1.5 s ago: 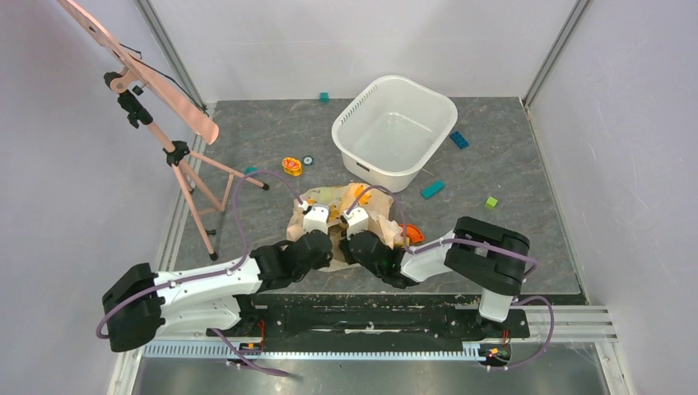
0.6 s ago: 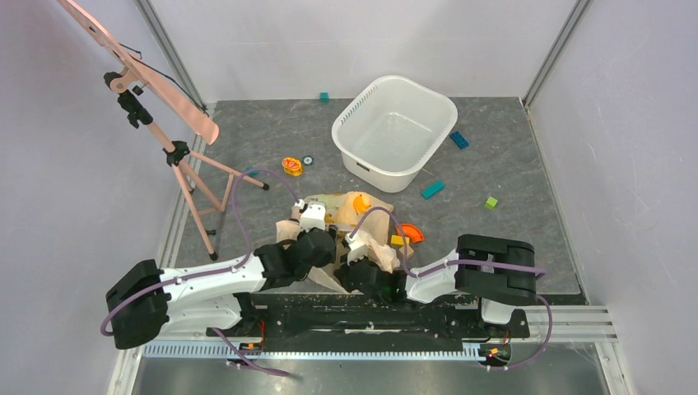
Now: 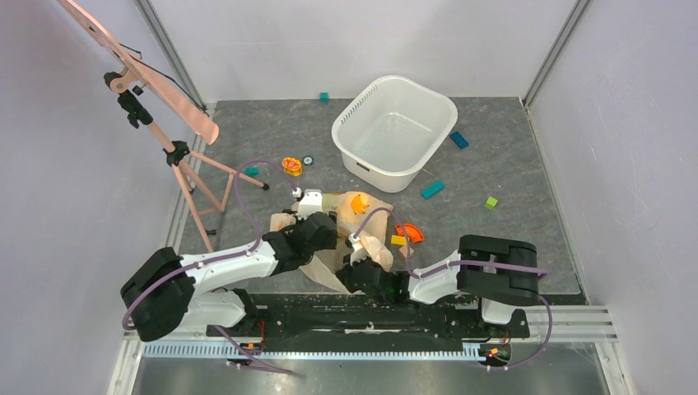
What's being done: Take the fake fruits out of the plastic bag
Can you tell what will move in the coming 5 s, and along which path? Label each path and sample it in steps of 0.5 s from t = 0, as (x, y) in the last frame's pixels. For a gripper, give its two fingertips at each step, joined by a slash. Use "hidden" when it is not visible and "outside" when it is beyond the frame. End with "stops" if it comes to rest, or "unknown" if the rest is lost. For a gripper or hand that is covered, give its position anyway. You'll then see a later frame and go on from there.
translucent plastic bag: (339, 239) (342, 238) (346, 238) (345, 238) (346, 238) (347, 238) (345, 238) (343, 239) (341, 238) (341, 233) (346, 226)
robot's left gripper: (299, 230)/(329, 231) (305, 229)/(334, 231) (316, 226)/(331, 228) (321, 221)/(333, 223) (314, 227)/(337, 230) (316, 220)/(341, 223) (319, 240)/(321, 240) (319, 244)/(319, 244) (320, 244)/(320, 244) (322, 231)/(322, 231) (330, 233)/(330, 233)
robot's right gripper: (337, 272)/(337, 272) (339, 272)/(339, 272) (341, 273)/(341, 273) (342, 273)/(342, 273) (343, 274)/(343, 274) (344, 274)/(344, 274) (354, 273)/(355, 273) (340, 257)/(344, 254) (328, 238)/(332, 236) (336, 222)/(343, 220) (347, 210)/(362, 204)

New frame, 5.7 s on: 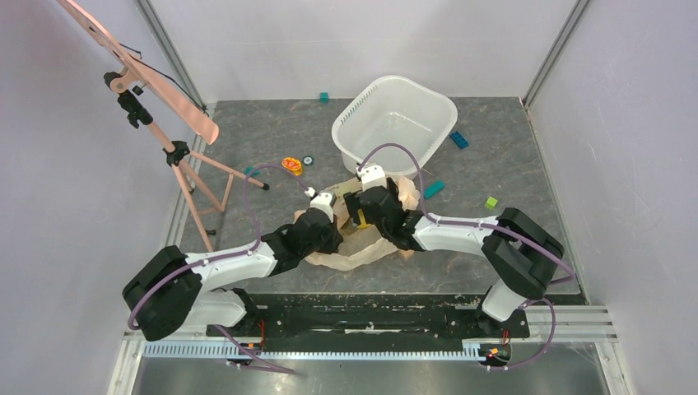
yellow pear: (363, 219) (362, 220) (362, 218) (365, 213) (368, 211) (367, 215) (368, 218) (368, 215) (363, 213) (356, 225) (338, 257)
robot's right gripper: (355, 206)/(384, 195) (349, 210)/(375, 198) (351, 227)/(376, 213) (362, 227)/(381, 216) (365, 222)/(383, 211) (363, 226)/(378, 213) (369, 235)/(383, 220) (365, 229)/(378, 215) (365, 227)/(375, 213) (356, 236)/(364, 224) (344, 280)/(348, 266)

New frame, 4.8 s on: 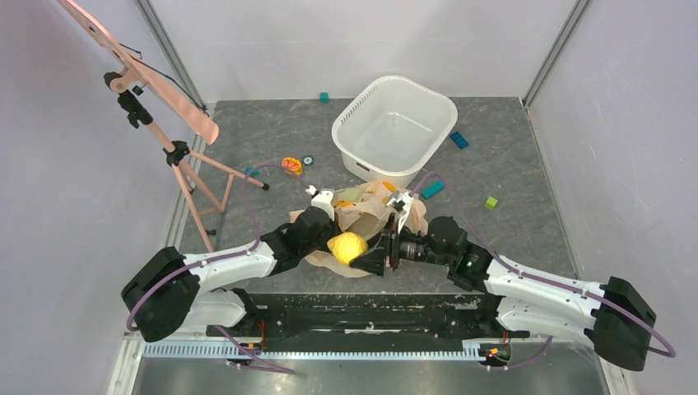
yellow pear: (347, 248) (323, 271) (344, 194) (370, 131) (378, 128) hidden (384, 154) stops
robot's left gripper: (344, 236)/(344, 236) (346, 235)/(346, 235) (344, 237)/(344, 237) (340, 240)/(342, 240) (332, 237)/(351, 240) (323, 237)/(350, 241) (322, 235)/(349, 239) (323, 234)/(349, 237) (335, 225)/(359, 230) (341, 231)/(364, 237) (344, 227)/(367, 233)
robot's right gripper: (350, 263)/(356, 250) (330, 285)/(333, 268) (345, 209)/(356, 194) (369, 142)/(389, 134) (377, 131)/(396, 126) (378, 147)/(395, 140) (377, 160)/(399, 149) (377, 139)/(404, 127) (402, 172)/(430, 162) (388, 205)/(410, 190) (383, 225)/(411, 214)

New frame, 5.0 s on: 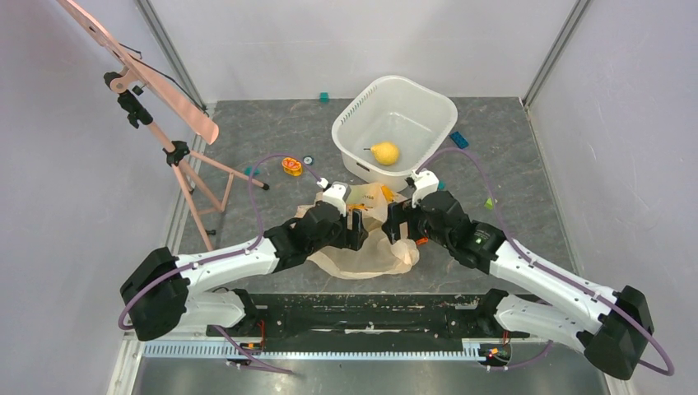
translucent plastic bag: (358, 231) (357, 234) (338, 259) (360, 263) (358, 267) stops
robot's left gripper: (344, 227)/(367, 233) (346, 228)/(367, 235) (345, 237)/(366, 246) (341, 246)/(362, 255) (343, 241)/(364, 249) (352, 239)/(373, 248) (358, 242)/(376, 251) (364, 243)/(387, 257) (370, 246)/(387, 257) (367, 242)/(385, 253) (347, 251)/(365, 264)
robot's right gripper: (383, 226)/(411, 215) (385, 229)/(385, 229) (354, 267)/(354, 267) (395, 266)/(396, 265) (405, 236)/(427, 230) (415, 214)/(440, 212) (407, 222)/(419, 220) (395, 233)/(401, 231) (391, 245)/(394, 244) (401, 233)/(405, 232) (409, 229)/(414, 228)

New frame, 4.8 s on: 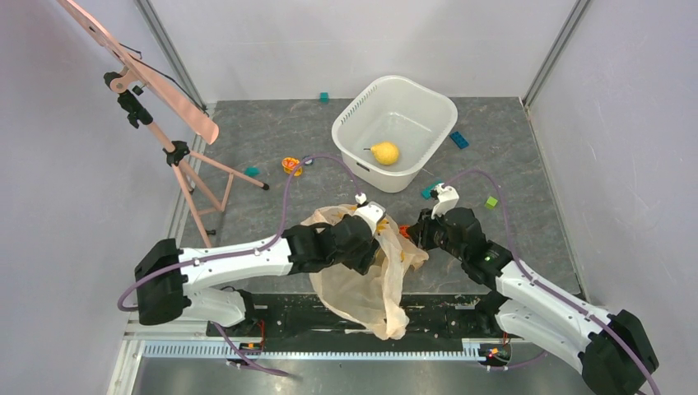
yellow pear: (385, 153) (385, 153) (385, 153) (385, 153) (392, 148) (402, 142) stops
orange-yellow lemon: hidden (361, 232) (379, 177) hidden hidden (380, 160) stops
robot's left gripper: (355, 247)/(373, 260) (344, 235)/(363, 250) (362, 180)/(382, 194) (371, 143)/(390, 149) (370, 148)/(388, 153) (369, 158)/(390, 163) (366, 155)/(390, 162) (345, 146)/(371, 153) (342, 189)/(362, 194) (349, 197)/(367, 201) (343, 216)/(360, 220)
robot's right gripper: (407, 229)/(412, 228) (411, 229)/(417, 228) (415, 231)/(421, 230) (419, 233)/(425, 231) (421, 234)/(428, 233) (421, 236)/(434, 233) (421, 221)/(438, 215) (372, 240)/(381, 231) (326, 310)/(329, 302) (339, 276)/(343, 270) (345, 254)/(360, 243)

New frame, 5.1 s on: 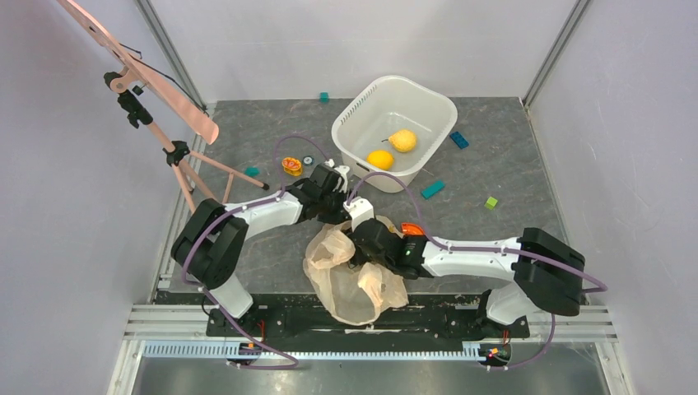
translucent plastic bag: (354, 270) (356, 271) (361, 270) (365, 268) (377, 262) (385, 260) (387, 258) (389, 260) stops
orange curved toy piece: (413, 231) (414, 230) (418, 229) (421, 228) (425, 225) (426, 225) hidden hidden (425, 225) stops
robot's left gripper: (341, 221)/(357, 224) (342, 223)/(355, 225) (348, 224)/(355, 225) (349, 224)/(355, 225) (347, 225)/(352, 226) (346, 226)/(348, 227) stops
robot's right gripper: (343, 250)/(361, 240) (340, 250)/(357, 240) (342, 250)/(359, 240) (347, 247)/(359, 239) (364, 256)/(376, 248) (378, 259)/(390, 251) (386, 256)/(397, 246) (374, 211)/(388, 202) (390, 147)/(404, 142) (382, 142)/(394, 137) (375, 150)/(389, 145)

